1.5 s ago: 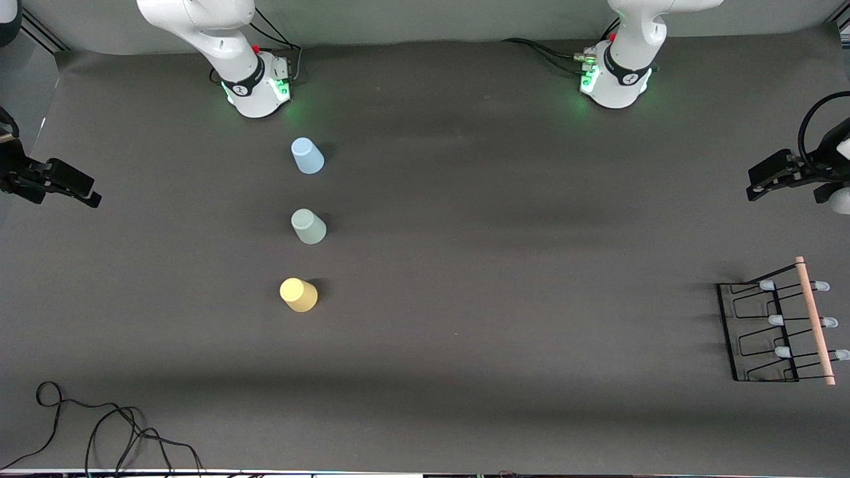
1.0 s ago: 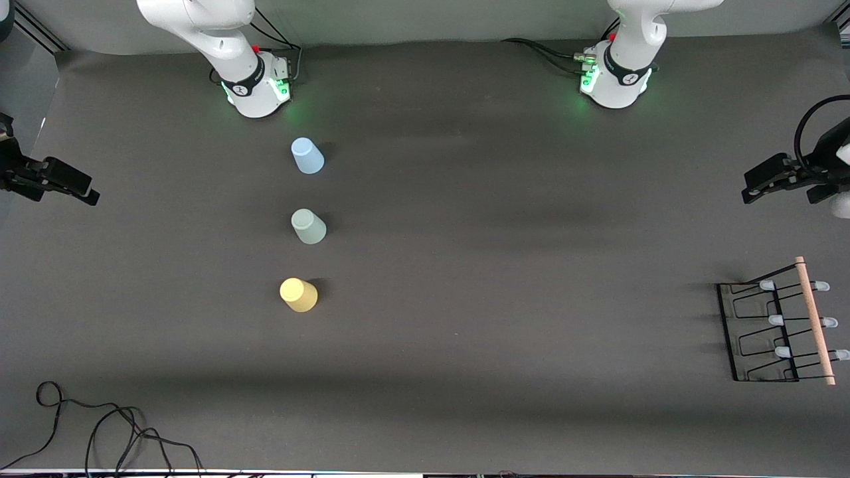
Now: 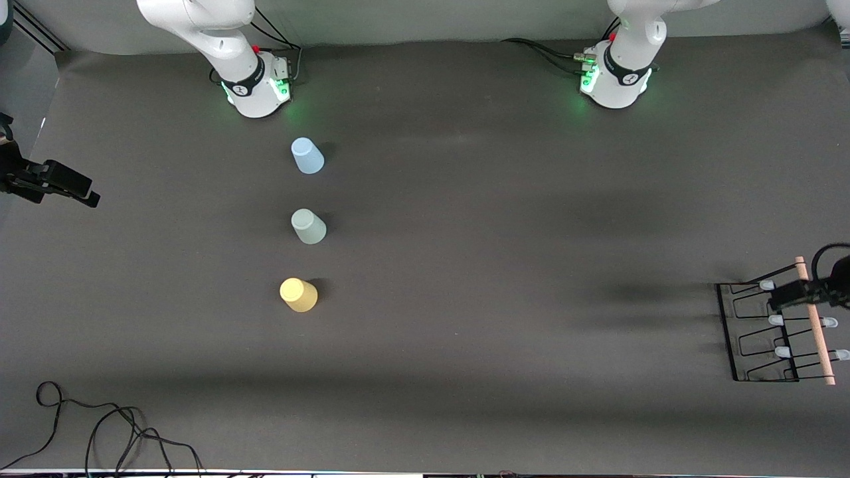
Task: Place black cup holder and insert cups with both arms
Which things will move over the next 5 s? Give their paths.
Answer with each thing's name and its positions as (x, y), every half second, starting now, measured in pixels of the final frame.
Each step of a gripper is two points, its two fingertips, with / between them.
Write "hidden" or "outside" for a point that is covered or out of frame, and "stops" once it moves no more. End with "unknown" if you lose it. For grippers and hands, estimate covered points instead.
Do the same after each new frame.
black wire cup holder with wooden handle: (780, 325) (780, 325) (780, 325) (780, 325) (781, 327) (782, 329) (779, 325) (702, 303) (636, 280) (564, 257) (489, 241)
robot's left gripper: (774, 303)/(828, 299) (811, 301)/outside (792, 305)/(835, 310) (793, 308)/(823, 312) (793, 311)/(817, 315) (801, 318)/(809, 319) (800, 317)/(808, 318) (731, 299)/(739, 299) (654, 273)/(662, 273) (561, 236)/(568, 236) (488, 216)/(495, 216)

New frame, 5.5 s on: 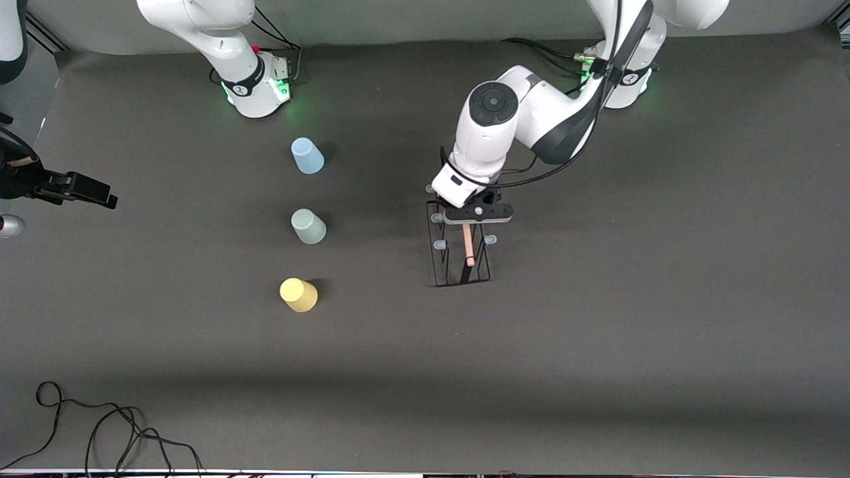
robot's left gripper: (459, 212)/(466, 212) (449, 212)/(456, 212) (443, 208)/(449, 208) (438, 211)/(451, 210) (453, 220)/(494, 217) (552, 245)/(598, 238) (646, 256)/(695, 254) (716, 243)/(770, 245) (741, 223)/(797, 224) (737, 218)/(793, 221) (742, 206)/(799, 208)
robot's right gripper: (64, 200)/(113, 204) (65, 200)/(113, 204) (67, 197)/(115, 201) (71, 195)/(119, 198) (115, 190)/(162, 198) (160, 187)/(204, 200) (212, 193)/(253, 205) (252, 200)/(287, 212) (272, 214)/(303, 224) (282, 229)/(311, 240) (285, 224)/(314, 235)

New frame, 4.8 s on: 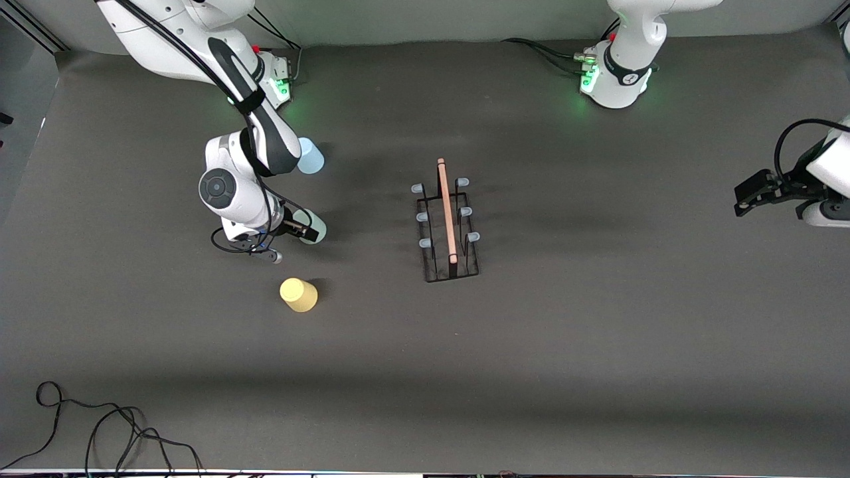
pale green cup: (308, 226) (308, 226) (309, 230) (306, 217) (347, 216) (396, 217) (411, 203) (413, 189) (413, 185) (419, 192) (421, 197)
robot's right gripper: (283, 226)/(312, 237) (292, 222)/(320, 232) (296, 225)/(316, 233) (288, 211)/(311, 221) (326, 204)/(350, 218) (384, 210)/(406, 226) (399, 195)/(422, 210) (400, 177)/(424, 191) (397, 175)/(419, 188) (396, 176)/(421, 191) (392, 175)/(424, 195)

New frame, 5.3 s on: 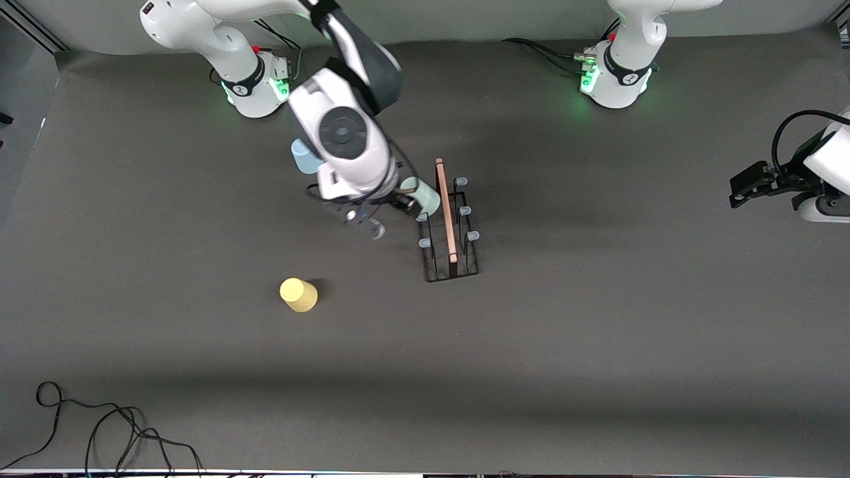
yellow cup: (299, 295) (299, 295) (299, 295) (299, 295) (299, 295) (300, 294) (300, 292) (316, 281) (380, 255) (413, 243) (419, 247)
robot's right gripper: (376, 191)/(410, 211) (301, 243)/(338, 257) (255, 293)/(291, 305) (263, 302)/(297, 314) (277, 300)/(309, 312) (279, 293)/(310, 304) (286, 290)/(310, 299) (296, 279)/(320, 289) (369, 249)/(393, 263) (400, 237)/(423, 254) (409, 244)/(432, 260)

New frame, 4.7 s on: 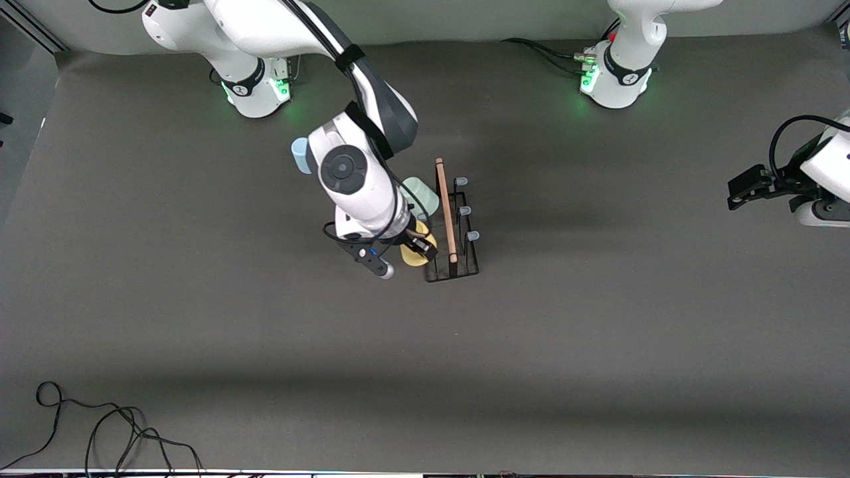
robot's right gripper: (404, 239)/(427, 255) (410, 244)/(433, 260) (405, 243)/(434, 263) (388, 245)/(420, 265) (259, 232)/(301, 247) (152, 222)/(199, 233) (132, 223)/(179, 236) (112, 220)/(156, 232) (104, 217)/(151, 226) (83, 212)/(134, 216) (89, 210)/(139, 211)

